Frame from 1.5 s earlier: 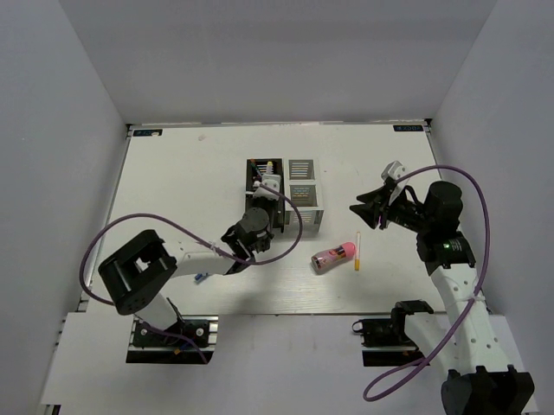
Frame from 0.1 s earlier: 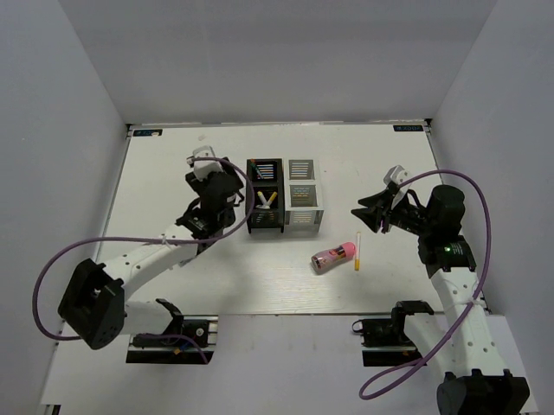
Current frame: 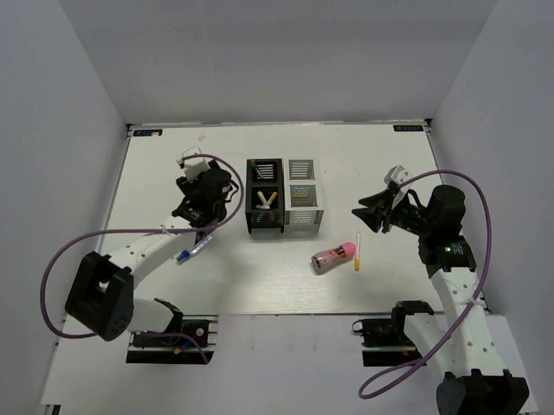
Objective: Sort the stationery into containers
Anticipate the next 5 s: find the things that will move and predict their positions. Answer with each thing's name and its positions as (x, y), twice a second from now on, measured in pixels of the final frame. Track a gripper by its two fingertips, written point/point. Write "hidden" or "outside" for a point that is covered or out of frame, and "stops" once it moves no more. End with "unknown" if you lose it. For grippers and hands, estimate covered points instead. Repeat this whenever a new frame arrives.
white marker with orange-yellow cap: (357, 251) (357, 251) (357, 251) (357, 251) (357, 251) (357, 251) (357, 251) (358, 251) (365, 252) (364, 233) (352, 201)
clear bottle with blue cap: (193, 249) (189, 244) (184, 240) stops
robot's left gripper: (197, 186)/(216, 176) (178, 213)/(195, 202) (183, 222)/(200, 212) (184, 223)/(201, 212) (188, 222)/(205, 211) stops
robot's right gripper: (352, 209)/(358, 200) (353, 210)/(360, 202) (354, 211)/(362, 201) (364, 188)/(372, 181) (366, 216)/(377, 210) (355, 240)/(367, 235) (356, 245)/(369, 239) (354, 246)/(367, 240) (360, 244)/(365, 241) (359, 242)/(361, 241) (344, 192)/(345, 191)

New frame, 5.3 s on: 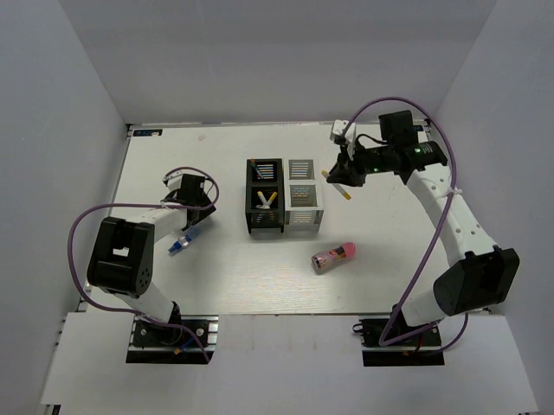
white marker with orange-yellow cap: (336, 185) (302, 178) (277, 182) (261, 194) (258, 201) stops
robot's left gripper: (190, 221)/(207, 210) (190, 221)/(208, 211) (190, 222)/(208, 211) (190, 221)/(208, 210) (190, 221)/(208, 210) (190, 221)/(208, 210) (191, 221)/(208, 211) (191, 221)/(209, 211) (191, 224)/(211, 215) (187, 226)/(210, 221) (190, 235)/(202, 235)
robot's right gripper: (326, 179)/(327, 177) (294, 170)/(293, 168) (272, 179)/(271, 176) (252, 188)/(252, 187) (258, 190)/(250, 184) (267, 157)/(257, 148) (314, 125)/(301, 95) (351, 87)/(375, 40) (339, 144)/(358, 126) (336, 164)/(354, 140) (337, 176)/(353, 151)

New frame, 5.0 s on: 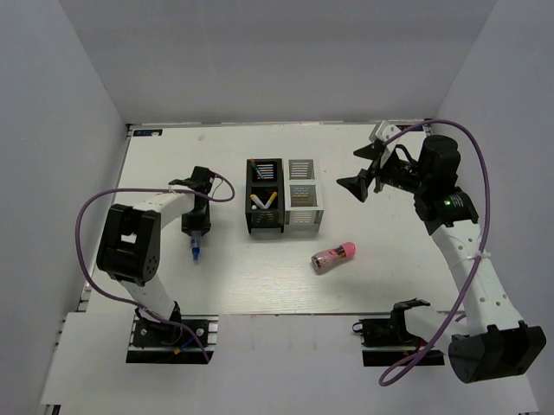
clear bottle with blue cap: (196, 242) (206, 225) (245, 170) (285, 154) (298, 147) (302, 167) stops
clear tube with pink cap: (333, 257) (333, 257) (333, 257) (333, 257) (333, 257) (333, 257) (333, 257) (333, 257) (332, 258) (330, 257) (316, 223)
robot's left gripper: (191, 234)/(201, 234) (193, 212)/(203, 211) (237, 152)/(246, 153) (284, 140)/(292, 142) (301, 137)/(310, 140) (302, 142)/(319, 148) (285, 127)/(311, 137) (226, 189)/(255, 200) (213, 193)/(242, 203) stops
robot's right gripper: (337, 179)/(353, 153) (346, 182)/(346, 181) (347, 187)/(365, 173) (352, 187)/(373, 175) (353, 190)/(373, 178) (353, 192)/(374, 180) (347, 230)/(353, 205) (342, 269)/(334, 241) (327, 270)/(321, 244) (326, 267)/(322, 252) (314, 236)/(311, 217)

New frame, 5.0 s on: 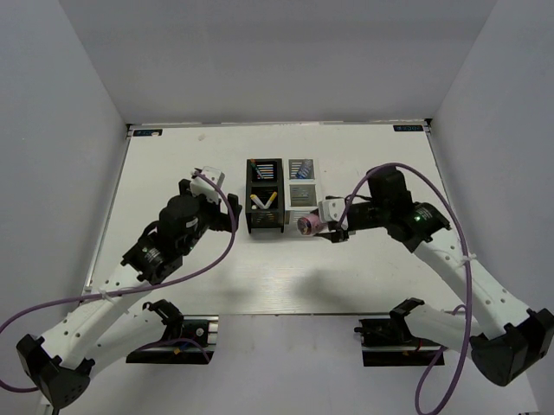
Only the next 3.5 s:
clear tube with pink cap: (316, 222) (290, 197) (291, 187) (302, 197) stops
robot's right gripper: (312, 233)/(310, 214) (283, 207)/(283, 190) (283, 197)/(283, 180) (289, 193)/(292, 167) (307, 184)/(322, 165) (326, 195)/(348, 176) (328, 205)/(349, 187) (329, 203)/(350, 186)

